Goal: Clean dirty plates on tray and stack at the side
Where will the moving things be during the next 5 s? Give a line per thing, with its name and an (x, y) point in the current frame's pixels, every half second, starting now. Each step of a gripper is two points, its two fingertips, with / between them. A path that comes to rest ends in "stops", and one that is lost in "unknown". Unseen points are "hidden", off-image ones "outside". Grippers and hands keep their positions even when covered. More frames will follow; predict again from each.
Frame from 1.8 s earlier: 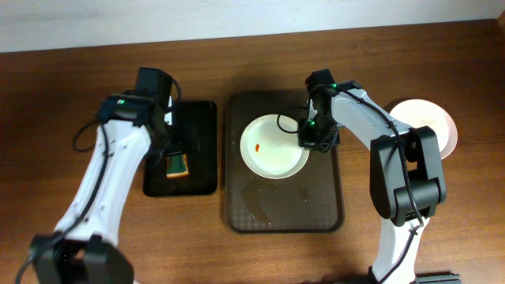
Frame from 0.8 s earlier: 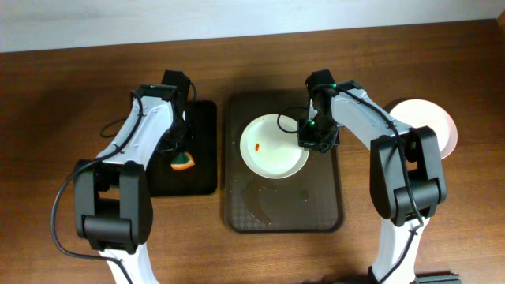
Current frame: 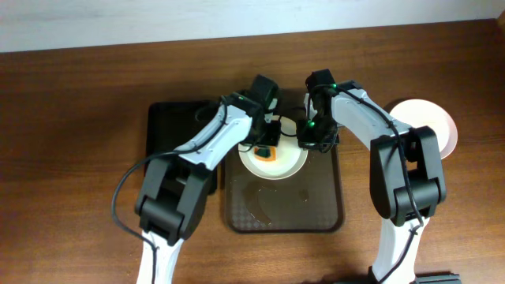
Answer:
green and orange sponge: (266, 151) (250, 151) (232, 144) (199, 146) (187, 149) (209, 148) (243, 143) (255, 144) (236, 134) (205, 138) (179, 153)
robot's left gripper: (269, 142)/(269, 142) (249, 143)/(249, 143) (223, 135)/(223, 135) (183, 121)/(183, 121) (187, 145)/(187, 145) (188, 141)/(188, 141) (256, 114)/(256, 114) (268, 143)/(268, 143) (244, 132)/(244, 132) (189, 120)/(189, 120) (171, 147)/(182, 147)

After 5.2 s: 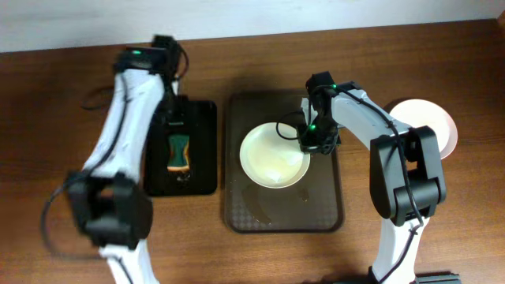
white plate: (275, 155) (245, 120) (192, 115) (174, 106) (187, 108) (268, 99) (385, 94) (422, 129) stops
robot's left gripper: (152, 132)/(191, 130) (125, 133)/(173, 129) (106, 141)/(160, 135) stops
robot's right gripper: (306, 152)/(306, 152) (266, 107)/(267, 107) (205, 96)/(205, 96) (206, 91)/(206, 91) (208, 90)/(208, 90) (293, 86)/(293, 86) (439, 129)/(439, 129) (434, 143)/(442, 157) (317, 126)/(348, 125) (351, 141)/(396, 130) (347, 176)/(390, 167)

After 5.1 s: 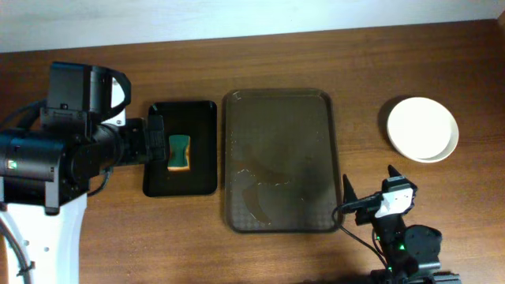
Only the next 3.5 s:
robot's left gripper: (106, 141)/(160, 135) (106, 141)/(160, 136) (102, 140)/(157, 135) (69, 146)/(121, 130) (89, 187)/(133, 174) (106, 195)/(146, 182) stops

